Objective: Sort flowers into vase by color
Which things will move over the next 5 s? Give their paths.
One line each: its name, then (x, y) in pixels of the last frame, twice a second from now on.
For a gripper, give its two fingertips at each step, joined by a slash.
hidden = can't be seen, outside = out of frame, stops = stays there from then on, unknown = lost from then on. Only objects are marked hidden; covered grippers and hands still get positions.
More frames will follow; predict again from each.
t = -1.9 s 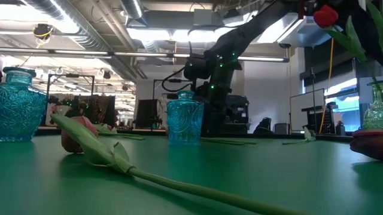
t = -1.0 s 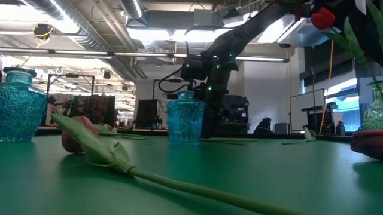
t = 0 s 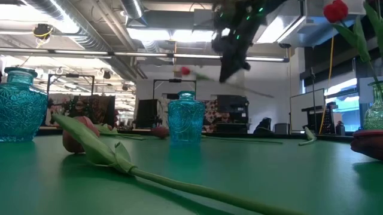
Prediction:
red tulip: (220, 82) hidden hidden hidden hidden hidden hidden (235, 6) (243, 13) (244, 18) (244, 20)
robot's left gripper: outside outside outside outside outside outside outside outside outside outside (252, 2)/(252, 1)
robot's right gripper: (220, 81)/(220, 81) (245, 11)/(245, 11) outside outside outside outside outside outside outside outside outside

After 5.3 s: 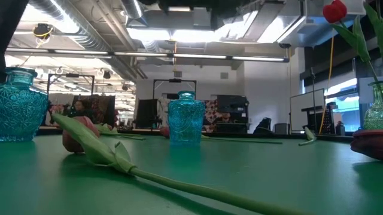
red tulip: hidden hidden hidden hidden (370, 28) (369, 32) (369, 36) (367, 49) (366, 53) stops
robot's right gripper: outside outside outside outside outside (354, 1)/(354, 1) (353, 19)/(353, 20) (368, 32)/(370, 37) outside outside outside

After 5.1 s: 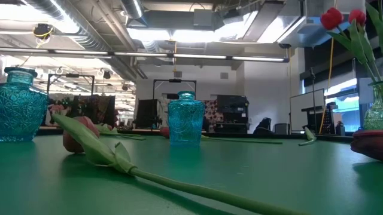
red tulip: hidden hidden hidden hidden hidden (64, 43) (138, 80) (177, 97) (198, 123) (203, 134) (203, 134)
green flower stem: hidden hidden hidden hidden hidden (40, 176) (71, 173) stops
robot's left gripper: outside outside outside outside outside outside (126, 80)/(126, 80) (171, 100)/(171, 100) (187, 116)/(189, 116) (176, 70)/(179, 67) (161, 28)/(164, 25)
robot's right gripper: outside outside outside outside outside outside outside outside (254, 9)/(256, 19) (232, 45)/(234, 52) (233, 73)/(233, 78)

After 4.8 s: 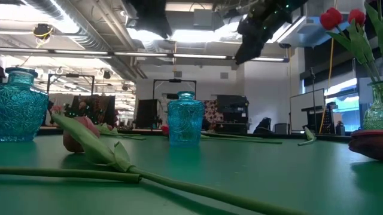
robot's left gripper: (167, 39)/(170, 36) (149, 21)/(153, 16) (137, 7)/(143, 2) outside outside outside (133, 3)/outside (129, 4)/outside outside stops
robot's right gripper: (234, 61)/(236, 66) (231, 75)/(231, 82) (253, 84)/(259, 88) (246, 95)/(251, 102) (234, 73)/(234, 82) (247, 32)/(245, 38) (282, 14)/(275, 17) (282, 18)/(276, 16) (271, 63)/(265, 51) (261, 77)/(260, 65) (249, 46)/(249, 52)

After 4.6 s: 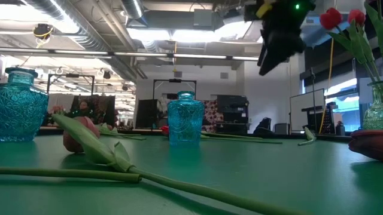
red tulip: (203, 134) (203, 134) (203, 134) (203, 134) (203, 134) (203, 134) (203, 134) (202, 114) (201, 63) hidden (191, 31)
robot's left gripper: outside (117, 0)/outside (118, 4)/(126, 1) (124, 14)/(131, 12) (175, 35)/(181, 30) (194, 91)/(203, 86) (194, 128)/(199, 126) (196, 134)/(198, 134) (202, 83)/(202, 83) outside outside
robot's right gripper: (260, 73)/(259, 65) (245, 39)/(245, 50) (254, 53)/(255, 67) (257, 78)/(261, 91) (254, 65)/(257, 76) (266, 33)/(269, 45) (275, 28)/(278, 40) (275, 29)/(278, 41) (274, 14)/(276, 24) outside outside

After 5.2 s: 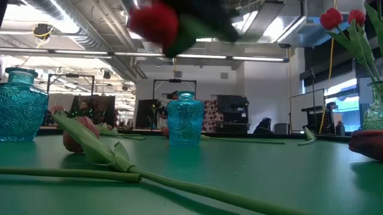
red tulip: (191, 31) (200, 108) (204, 153) (203, 153) (203, 153) (203, 153) (203, 153) (204, 153) (205, 153) (212, 93) (218, 33)
robot's left gripper: (231, 39)/(232, 38) (222, 98)/(231, 89) (206, 51)/(220, 27) (170, 19)/(179, 5) (170, 21)/(178, 8) (146, 27)/(153, 16) (123, 9)/outside (118, 13)/(124, 1) (119, 15)/(124, 3) (120, 14)/(126, 4) (133, 8)/outside
robot's right gripper: outside outside outside outside outside outside/(258, 13) (258, 94)/(226, 95) (228, 143)/(209, 136) (243, 173)/(224, 164) (238, 155)/(237, 155) outside

